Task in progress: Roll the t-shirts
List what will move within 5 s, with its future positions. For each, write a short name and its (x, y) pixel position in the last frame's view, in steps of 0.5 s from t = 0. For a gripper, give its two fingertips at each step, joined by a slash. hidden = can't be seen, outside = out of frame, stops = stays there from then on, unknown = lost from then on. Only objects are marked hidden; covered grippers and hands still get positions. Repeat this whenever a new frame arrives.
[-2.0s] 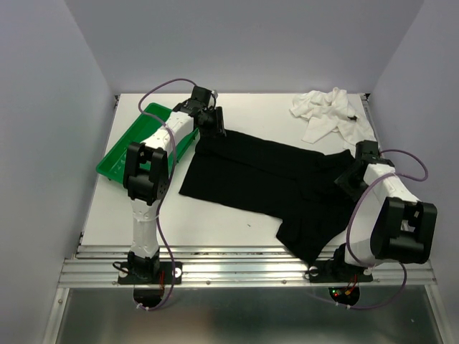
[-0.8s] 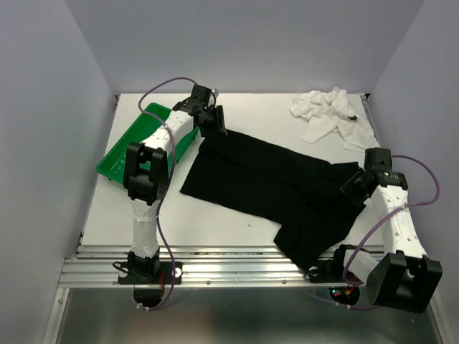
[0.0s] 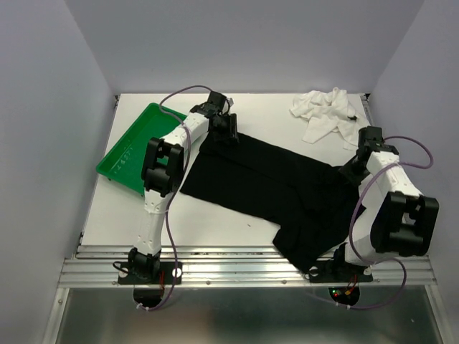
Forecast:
robot's left gripper: (229, 143)/(238, 142) (224, 145)/(233, 143) (223, 145)/(232, 143) (222, 143)/(231, 140) (218, 147)/(227, 145) (212, 148)/(221, 146) (212, 137)/(221, 134) (215, 132)/(225, 130) (212, 140)/(222, 138) stops
robot's right gripper: (342, 179)/(346, 184) (344, 176)/(347, 179) (350, 181)/(353, 184) (353, 179)/(356, 183) (354, 185)/(357, 188) (355, 182)/(357, 184) (352, 164)/(357, 170) (333, 172)/(344, 184) (299, 194)/(310, 204) (305, 192)/(312, 198) (307, 190)/(307, 190)

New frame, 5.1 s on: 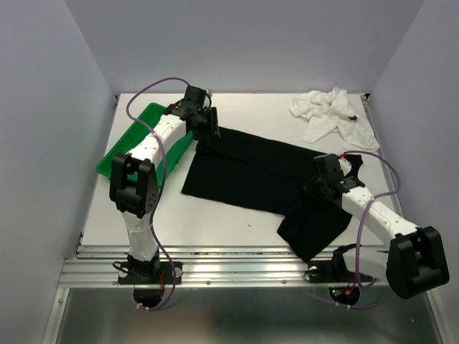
robot's left gripper: (210, 139)/(221, 137) (210, 139)/(221, 137) (214, 138)/(224, 137) (223, 144)/(234, 143) (223, 147)/(233, 146) (222, 147)/(232, 146) (222, 149)/(232, 148) (220, 154)/(230, 153) (219, 153)/(229, 152) (215, 152)/(225, 151) (219, 142)/(228, 141)
robot's right gripper: (307, 189)/(307, 189) (300, 193)/(304, 196) (316, 195)/(322, 200) (320, 207)/(326, 212) (322, 215)/(322, 215) (329, 208)/(329, 208) (339, 206)/(339, 206) (338, 219)/(338, 219) (336, 195)/(341, 200) (336, 194)/(340, 197) (335, 183)/(338, 186)

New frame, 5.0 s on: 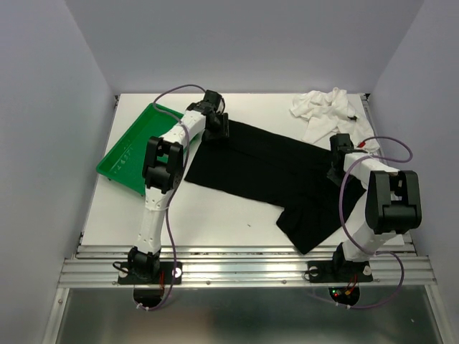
robot's left gripper: (219, 142)/(228, 141) (206, 134)/(217, 133) (183, 182)/(196, 178) (184, 179)/(196, 174) (190, 177)/(192, 177) (192, 173)/(192, 173) (192, 171)/(192, 171) (192, 171)/(192, 171) (193, 165)/(193, 165) (191, 167)/(191, 167) (187, 180)/(187, 180)
robot's right gripper: (335, 183)/(338, 186) (336, 165)/(345, 173) (325, 182)/(335, 190) (317, 188)/(328, 196) (295, 200)/(306, 205) (299, 231)/(311, 236) (300, 241)/(309, 246) (305, 240)/(305, 240) (307, 221)/(307, 221) (318, 215)/(318, 215) (322, 216)/(322, 216)

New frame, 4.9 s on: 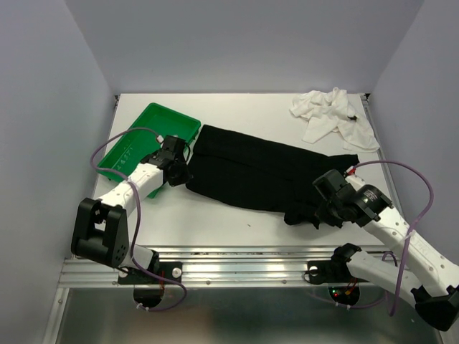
black t-shirt: (275, 176) (275, 172) (274, 170) (274, 168) (273, 170) (272, 172) (271, 174) (272, 174) (273, 171) (275, 167) (275, 166)
robot's left gripper: (187, 181)/(187, 181) (191, 166)/(191, 166) (195, 161)/(195, 161) (197, 155)/(197, 155) (190, 169)/(190, 169) (181, 180)/(193, 178) (177, 194)/(188, 190) (185, 187)/(185, 187) (189, 165)/(189, 165) (195, 154)/(195, 154) (198, 154)/(198, 154)
robot's right gripper: (320, 217)/(320, 217) (325, 202)/(325, 202) (326, 189)/(326, 189) (328, 179)/(328, 179) (325, 193)/(325, 193) (320, 205)/(320, 205) (319, 206)/(319, 206) (319, 206)/(319, 206) (325, 190)/(325, 190) (327, 176)/(327, 176) (328, 168)/(328, 168)

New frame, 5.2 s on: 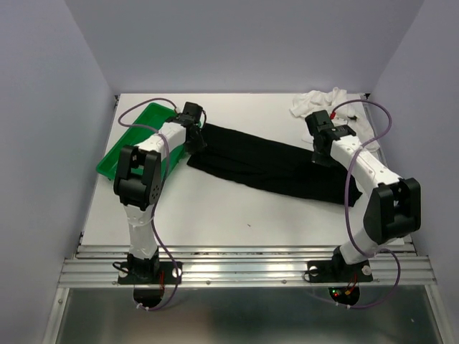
robot's left gripper: (197, 153)/(201, 152) (192, 144)/(211, 139) (212, 158)/(219, 157) (217, 160)/(222, 160) (214, 146)/(219, 145) (210, 149)/(216, 149) (209, 153)/(214, 152) (208, 154)/(214, 154) stops
robot's right gripper: (327, 164)/(327, 164) (326, 159)/(334, 162) (323, 182)/(330, 185) (330, 182)/(337, 186) (333, 174)/(341, 178) (337, 175)/(337, 175) (332, 170)/(340, 174) (335, 172)/(336, 172) (332, 172)/(338, 175) (334, 174)/(334, 175) (337, 170)/(337, 170)

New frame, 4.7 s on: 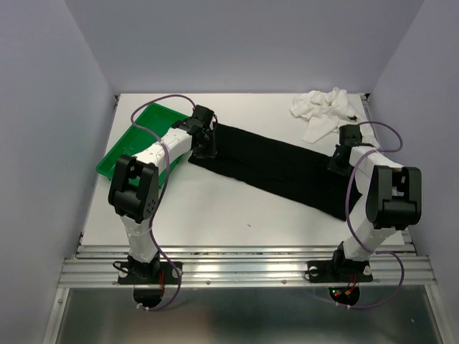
robot's right gripper: (334, 174)/(334, 174) (339, 165)/(339, 165) (339, 164)/(339, 164) (337, 175)/(337, 175) (336, 170)/(341, 173) (337, 176)/(337, 176) (339, 168)/(342, 169) (339, 173)/(341, 174) (341, 166)/(341, 166) (342, 154)/(345, 155) (336, 162)/(344, 166)

